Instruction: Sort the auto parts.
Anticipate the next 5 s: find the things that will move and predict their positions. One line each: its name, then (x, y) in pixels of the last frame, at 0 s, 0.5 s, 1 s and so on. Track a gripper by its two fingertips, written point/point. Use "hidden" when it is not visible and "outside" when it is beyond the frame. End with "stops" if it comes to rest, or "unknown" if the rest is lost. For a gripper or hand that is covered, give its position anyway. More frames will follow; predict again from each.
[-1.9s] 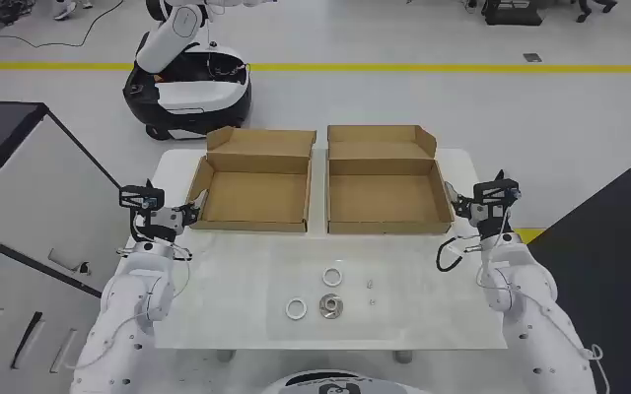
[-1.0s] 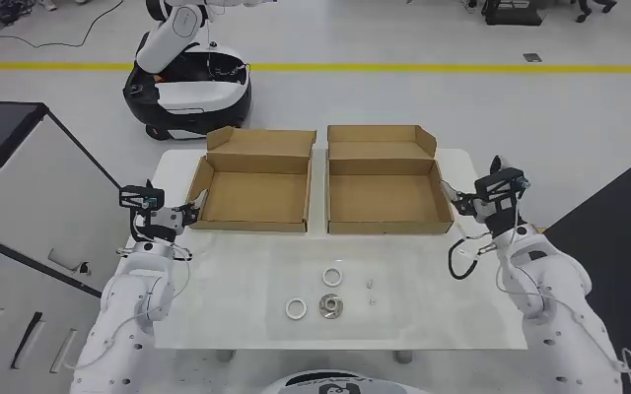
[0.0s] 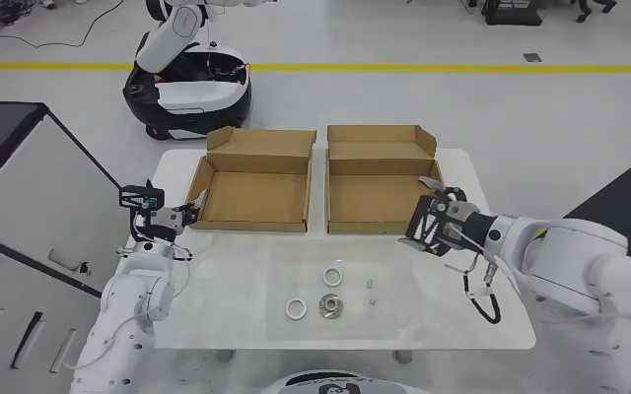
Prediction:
robot's right gripper: (398, 247)/(425, 177) (396, 263)/(407, 190) (397, 292)/(392, 216) (404, 322)/(390, 245) (397, 320)/(388, 247) (396, 320)/(386, 247) (400, 336)/(384, 261) (395, 329)/(381, 258) (381, 324)/(373, 260) (378, 314)/(374, 281) (376, 321)/(372, 290)

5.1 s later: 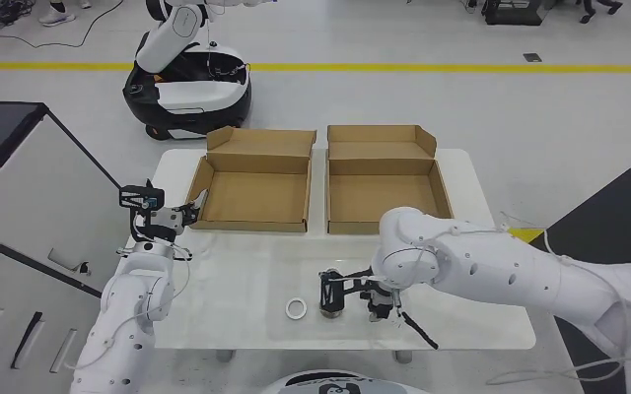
robot's right gripper: (375, 322)/(371, 292) (374, 318)/(371, 291) (372, 318)/(370, 292) (372, 316)/(371, 290) (373, 314)/(372, 294) (374, 301)/(374, 300) (371, 308)/(371, 307) (358, 317)/(358, 316) (371, 304)/(371, 303) (369, 311)/(369, 310) (369, 311)/(369, 310)

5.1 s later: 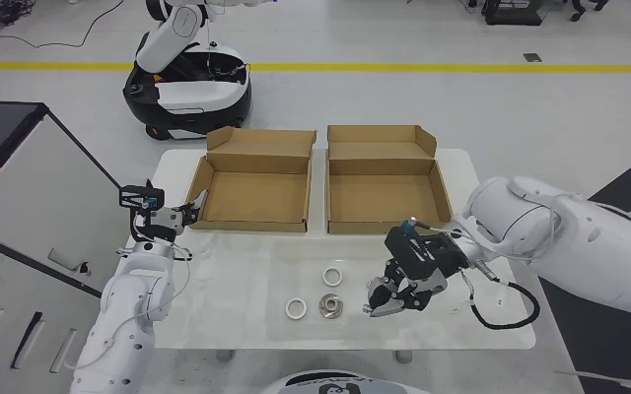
small silver bolt: (367, 308) (373, 274) (402, 259) (429, 270) (435, 274) (432, 272) (423, 263) (414, 253) (450, 249) (447, 254) (443, 260)
robot's right gripper: (369, 311)/(369, 310) (374, 274)/(373, 273) (406, 258)/(405, 257) (435, 277)/(433, 276) (436, 277)/(434, 276) (445, 280)/(442, 279) (507, 272)/(503, 271) (432, 250)/(430, 248) (448, 255)/(445, 254) (458, 257)/(456, 256) (463, 267)/(460, 266)

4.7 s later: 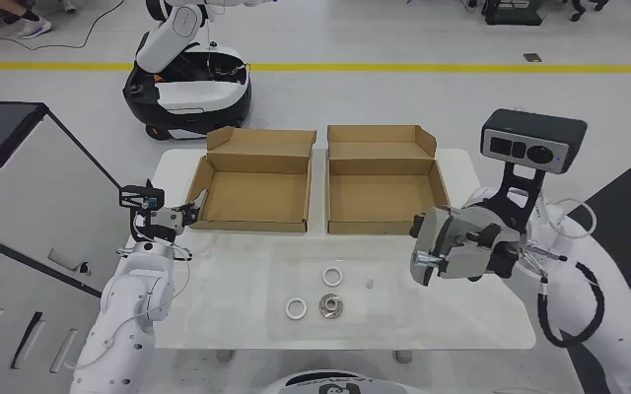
small silver bolt: (427, 259) (453, 261) (474, 263) (474, 263) (417, 186) (376, 140) (363, 142) (366, 155) (371, 170) (375, 179) (384, 187)
robot's right gripper: (429, 264)/(427, 263) (475, 267)/(472, 265) (477, 268)/(474, 267) (477, 268)/(474, 267) (417, 198)/(415, 197) (373, 136)/(373, 136) (362, 141)/(363, 141) (369, 156)/(369, 156) (373, 174)/(373, 174) (375, 179)/(376, 179) (385, 187)/(385, 188)

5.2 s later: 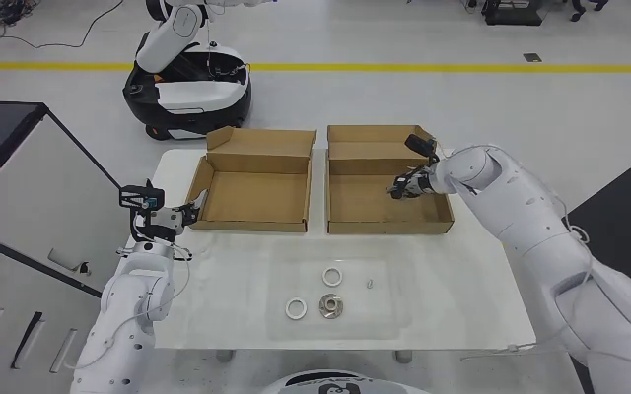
small silver bolt: (387, 191) (389, 194) (389, 198) (384, 204) (382, 204) (382, 204) (382, 204) hidden hidden (382, 204) (382, 204)
robot's right gripper: (388, 190)/(388, 190) (389, 194)/(390, 194) (390, 197)/(390, 198) (385, 197)/(398, 202) (377, 181)/(413, 188) (380, 182)/(417, 171) (389, 222)/(422, 185) (388, 233)/(419, 190) (378, 255)/(404, 198) (372, 275)/(390, 210) (373, 289)/(389, 222)

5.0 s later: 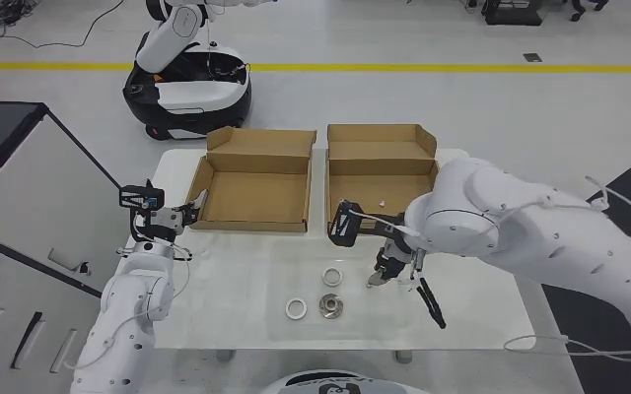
robot's right gripper: (373, 289)/(389, 222) (379, 312)/(385, 241) (377, 320)/(378, 250) (363, 318)/(367, 254) (366, 308)/(371, 266) (368, 296)/(375, 267) (368, 296)/(375, 268) (367, 293)/(374, 269) (367, 290)/(373, 272) (367, 277)/(368, 276) (361, 281)/(361, 280)

